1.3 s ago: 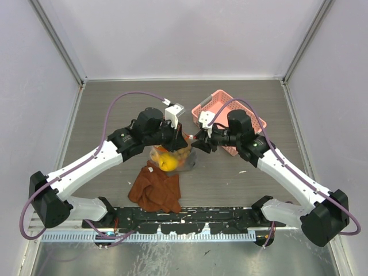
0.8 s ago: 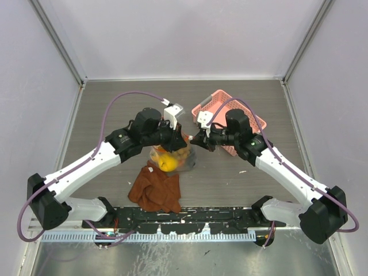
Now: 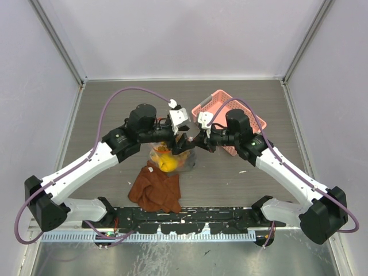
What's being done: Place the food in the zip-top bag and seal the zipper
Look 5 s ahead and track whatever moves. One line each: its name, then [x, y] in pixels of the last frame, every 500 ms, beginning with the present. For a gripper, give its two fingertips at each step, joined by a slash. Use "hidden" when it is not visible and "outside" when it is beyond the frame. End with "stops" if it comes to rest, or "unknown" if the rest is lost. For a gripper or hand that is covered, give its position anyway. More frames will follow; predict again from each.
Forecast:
zip-top bag of fruit: [171, 153] [171, 153] [171, 154] [171, 155] [172, 153] [178, 149] [180, 145] [178, 140] [169, 135] [162, 137] [162, 137]
robot's left gripper: [190, 130]/[195, 146] [193, 139]/[194, 146] [192, 140]/[192, 141] [180, 139]/[180, 139] [170, 137]/[171, 138] [163, 138]/[163, 139] [155, 135]/[156, 136] [149, 134]/[150, 134] [137, 135]/[138, 136] [120, 138]/[135, 136] [93, 143]/[116, 140]
robot's right gripper: [191, 143]/[191, 143] [191, 143]/[191, 143] [192, 143]/[192, 143] [193, 139]/[193, 139] [198, 131]/[198, 131] [207, 127]/[208, 127] [212, 124]/[213, 124] [210, 123]/[210, 123] [199, 119]/[206, 115] [216, 111]/[236, 107] [253, 122]/[276, 125]

